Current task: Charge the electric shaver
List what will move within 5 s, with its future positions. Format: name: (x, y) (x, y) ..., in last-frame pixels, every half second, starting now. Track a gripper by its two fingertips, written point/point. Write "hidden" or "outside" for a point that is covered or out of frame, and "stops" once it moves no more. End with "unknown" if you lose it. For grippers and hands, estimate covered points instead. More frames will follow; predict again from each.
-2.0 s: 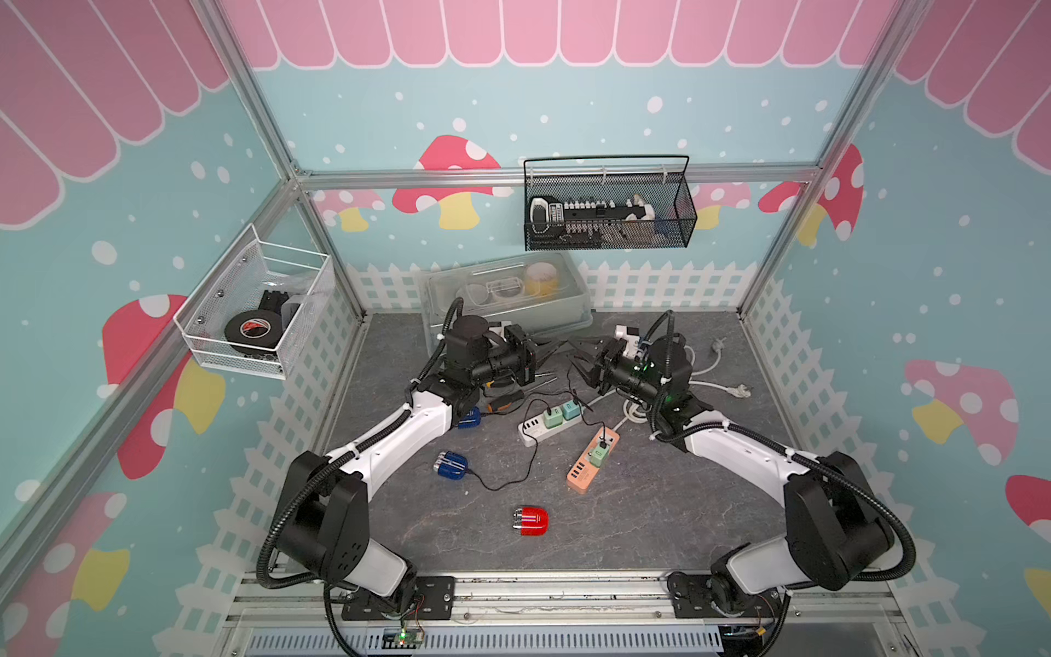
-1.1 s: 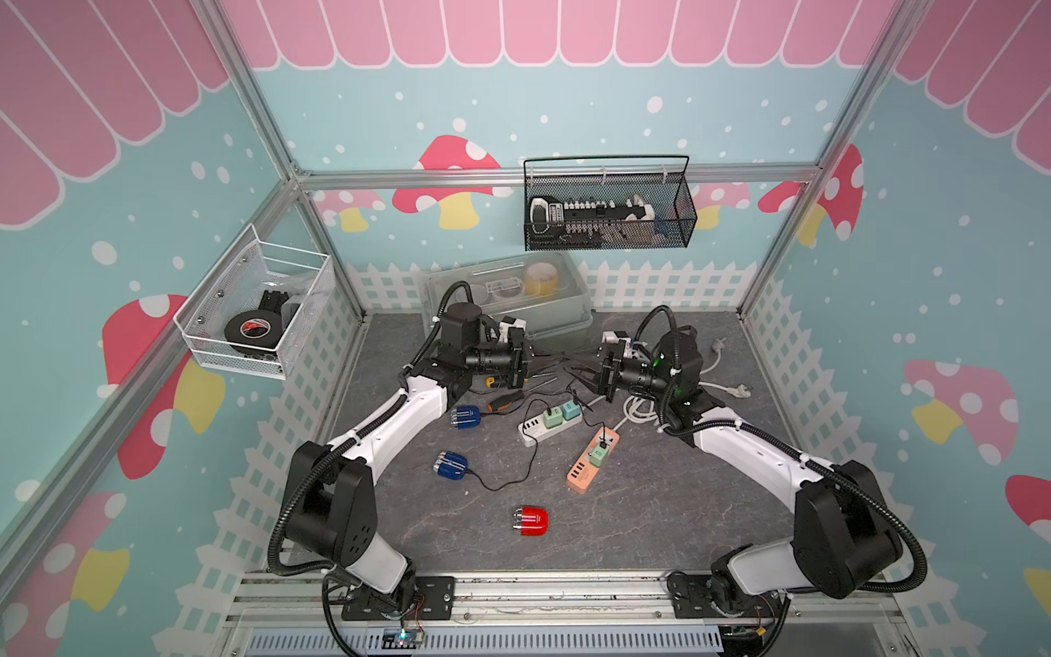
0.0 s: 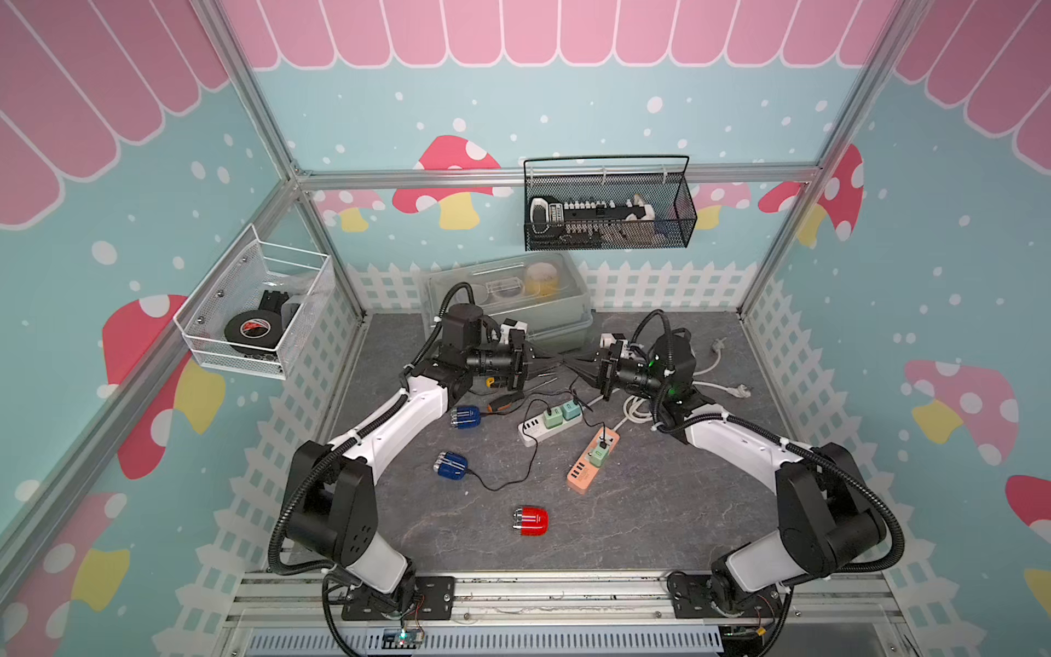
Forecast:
red electric shaver: (529, 521) (529, 521) (529, 521) (529, 521) (532, 519) (534, 517) (535, 516) (535, 513) (534, 510) (524, 445) (525, 389)
robot's left gripper: (562, 361)/(562, 361) (554, 374)/(560, 355) (527, 484)/(534, 463) (519, 538)/(534, 506) (531, 532)/(545, 499) (525, 530)/(537, 502) (527, 530)/(538, 503) (528, 526)/(538, 504) (526, 522)/(535, 500) (520, 459)/(523, 434) (527, 403)/(525, 379)
robot's right gripper: (564, 357)/(564, 360) (567, 357)/(567, 358) (584, 369)/(584, 369) (590, 379)/(590, 379) (591, 381)/(591, 382) (592, 381)/(592, 381) (594, 380)/(594, 381) (595, 384)/(595, 384) (596, 384)/(596, 384) (603, 372)/(603, 373) (576, 370)/(576, 370)

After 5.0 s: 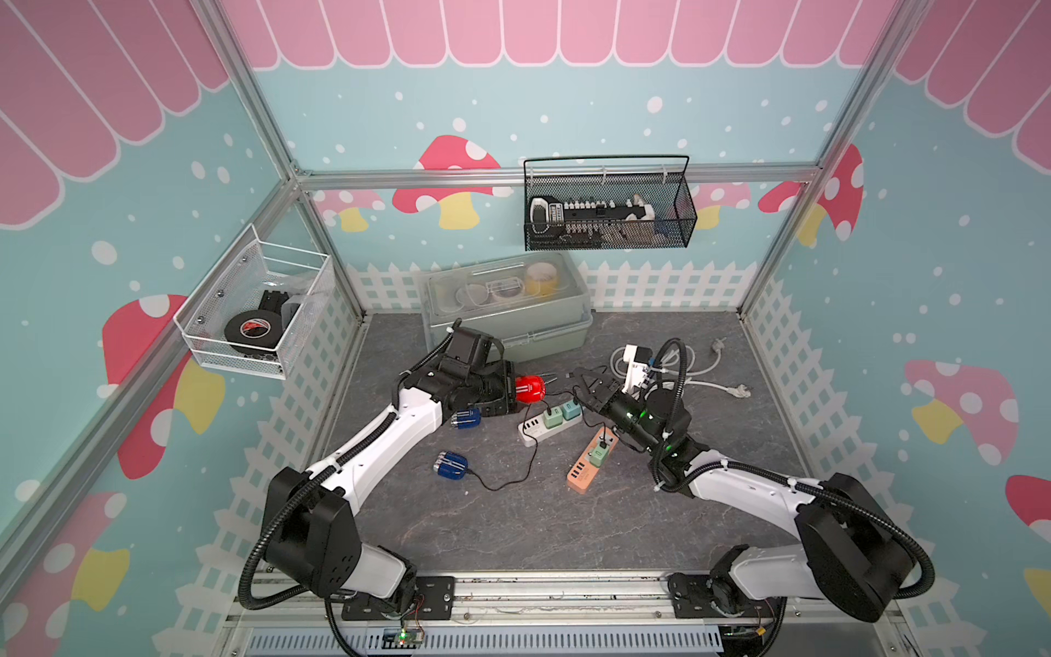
red electric shaver: (525, 389) (529, 384) (530, 383) (531, 382) (532, 381) (531, 381) (529, 380) (526, 377) (524, 373) (521, 376) (515, 425)
black charging cable: (581, 399) (581, 394) (580, 393) (579, 392) (578, 391) (578, 391) (577, 390) (575, 390) (574, 388) (574, 398) (569, 428)
robot's right gripper: (576, 370)/(576, 370) (565, 368)/(565, 368) (560, 371)/(560, 371) (557, 372)/(558, 372) (557, 375)/(557, 375) (557, 375)/(557, 375) (555, 373)/(555, 373) (550, 371)/(551, 371) (545, 365)/(545, 365) (538, 372)/(547, 375) (558, 388)/(579, 391)

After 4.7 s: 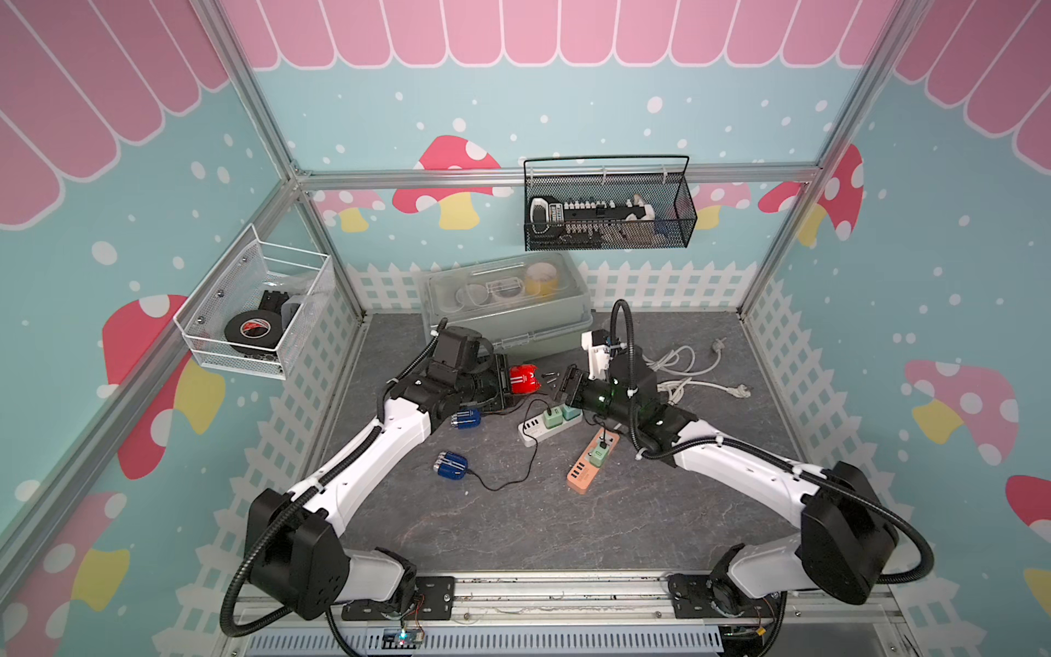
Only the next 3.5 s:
red electric shaver: (519, 379) (512, 455) (508, 506) stops
black charging cable: (575, 406) (566, 443) (560, 468) stops
robot's left gripper: (525, 391)/(522, 367) (516, 457)/(516, 432) (498, 525)/(504, 501) (503, 522)/(511, 495) (476, 484)/(487, 438) (351, 450)/(376, 408) (367, 422)/(404, 402) (393, 406)/(432, 396)
robot's right gripper: (537, 372)/(556, 377) (589, 400)/(611, 404) (595, 414)/(618, 417) (598, 417)/(622, 420) (624, 392)/(663, 398) (709, 393)/(758, 409) (692, 405)/(735, 411) (688, 409)/(730, 413)

